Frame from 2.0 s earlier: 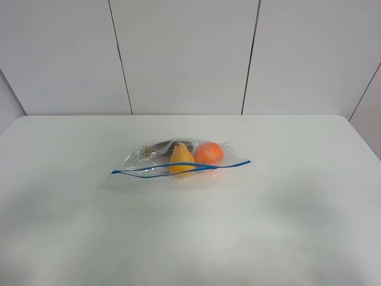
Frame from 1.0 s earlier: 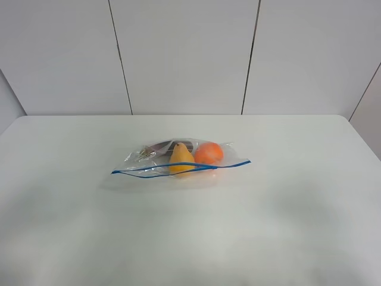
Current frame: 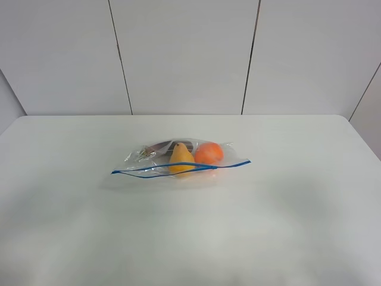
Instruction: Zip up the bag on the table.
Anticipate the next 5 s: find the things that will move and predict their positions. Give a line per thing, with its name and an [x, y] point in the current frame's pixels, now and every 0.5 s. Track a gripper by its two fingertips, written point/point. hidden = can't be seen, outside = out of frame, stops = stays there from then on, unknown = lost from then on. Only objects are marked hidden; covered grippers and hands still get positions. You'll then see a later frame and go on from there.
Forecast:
right gripper: outside outside [332, 135]/[356, 148] [288, 156]/[313, 172] [252, 147]/[271, 164] [226, 150]/[243, 167] [216, 150]/[228, 164] [221, 157]/[224, 160] stops

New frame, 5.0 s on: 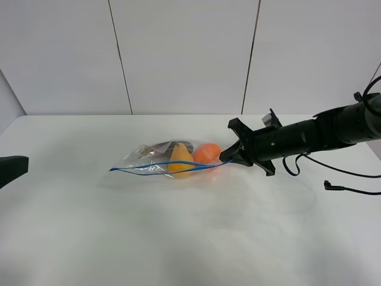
left gripper: [28, 163]/[0, 146] [75, 168]/[31, 146] [108, 189]/[74, 153] [142, 211]/[117, 161] [179, 207]/[165, 161] [219, 205]/[210, 162] [220, 197]/[211, 160] [219, 190]/[211, 157] [217, 182]/[210, 155] stops

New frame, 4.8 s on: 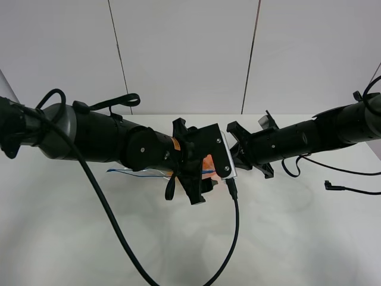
clear zip bag with blue zipper, filled with produce: [176, 160] [176, 160] [176, 159] [176, 159] [176, 159] [177, 159] [179, 160] [183, 159] [193, 155] [196, 154] [197, 154]
left gripper: [217, 182]/[211, 156] [216, 178]/[212, 160] [215, 174]/[212, 162] [214, 170]/[212, 164] [214, 167]/[212, 165] [208, 169]/[206, 167] [199, 172]/[197, 170] [183, 175]/[182, 173] [161, 165]/[159, 163] [142, 159]/[140, 157] [139, 158]/[138, 156]
right gripper: [219, 163]/[222, 166] [219, 163]/[222, 166] [219, 161]/[222, 164] [218, 160]/[221, 163] [218, 160]/[221, 163] [219, 162]/[222, 165] [221, 165]/[224, 168] [226, 167]/[229, 170] [236, 166]/[239, 169] stops

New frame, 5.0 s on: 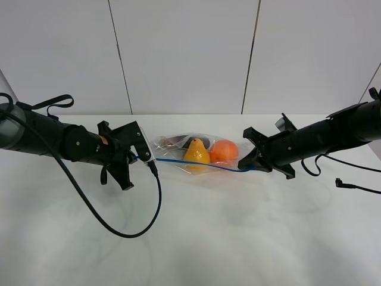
left gripper: [139, 158]/[138, 156] [138, 164]/[135, 151] [117, 164]/[119, 154] [93, 164]/[95, 153] [71, 153]/[72, 141] [53, 122]/[52, 112] [28, 88]/[28, 79] [3, 91]/[0, 80] outside outside outside
right gripper: [238, 166]/[241, 169] [241, 169]/[244, 172] [243, 170]/[246, 173] [244, 171]/[247, 174] [245, 172]/[248, 174] [245, 173]/[248, 176] [245, 175]/[248, 178] [245, 175]/[248, 178] stops

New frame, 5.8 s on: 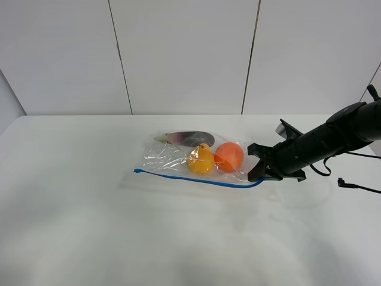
clear zip bag with blue zipper, filled with produce: [201, 159] [200, 159] [199, 158] [200, 156] [205, 160] stops
right gripper: [248, 178]/[251, 181] [246, 177]/[253, 181] [243, 176]/[256, 182] [243, 173]/[265, 180] [265, 163]/[289, 165] [294, 141]/[323, 138] [326, 100]/[351, 97] [366, 58]/[380, 56] outside outside outside

